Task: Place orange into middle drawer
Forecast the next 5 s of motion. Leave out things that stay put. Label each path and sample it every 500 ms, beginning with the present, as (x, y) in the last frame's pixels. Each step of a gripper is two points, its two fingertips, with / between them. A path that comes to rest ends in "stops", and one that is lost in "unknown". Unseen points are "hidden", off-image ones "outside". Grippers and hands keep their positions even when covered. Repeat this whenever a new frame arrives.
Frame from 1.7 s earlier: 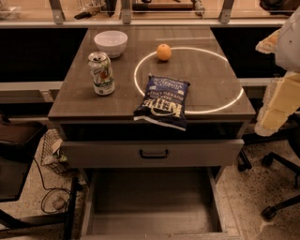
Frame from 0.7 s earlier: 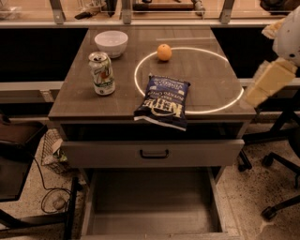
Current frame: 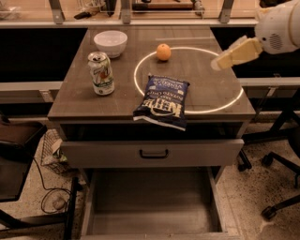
robot gripper: (213, 66)/(257, 12) (206, 53)/(252, 4) (196, 47)/(240, 6) (183, 45)/(222, 15) (171, 47)/(205, 24) (162, 50)/(194, 29) (154, 56)/(184, 33) (149, 58)/(177, 36) (147, 62)/(170, 42) (148, 62)/(161, 48) (149, 60)/(157, 50)

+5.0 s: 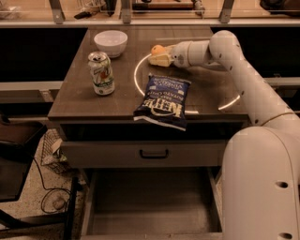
orange: (158, 53) (158, 53) (164, 44) (173, 31) (182, 18) (191, 30) (200, 42) (209, 60) (222, 86) (233, 114) (237, 123)
robot gripper: (149, 60)/(157, 50) (149, 60)/(156, 50) (155, 51)/(162, 41) (163, 38)/(172, 28) (172, 25)/(181, 15) (179, 38)/(189, 27) (187, 50)/(197, 39) (195, 68)/(206, 57) (208, 93)/(219, 82) (219, 121)/(229, 107) (223, 130)/(233, 116)

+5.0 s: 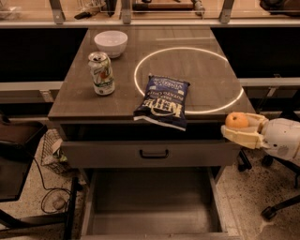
orange: (237, 123) (229, 134) (221, 154) (212, 179) (203, 203) (180, 203) (161, 202) (146, 202) (140, 203) (137, 203) (135, 203)
robot gripper: (223, 130)/(233, 116) (216, 142)/(226, 126) (209, 163)/(217, 145) (203, 188)/(208, 170) (196, 214)/(199, 194) (173, 213)/(177, 194) (154, 211)/(159, 194) (139, 210)/(145, 195) (133, 211)/(138, 195) (130, 211)/(135, 195) (129, 212)/(134, 195)

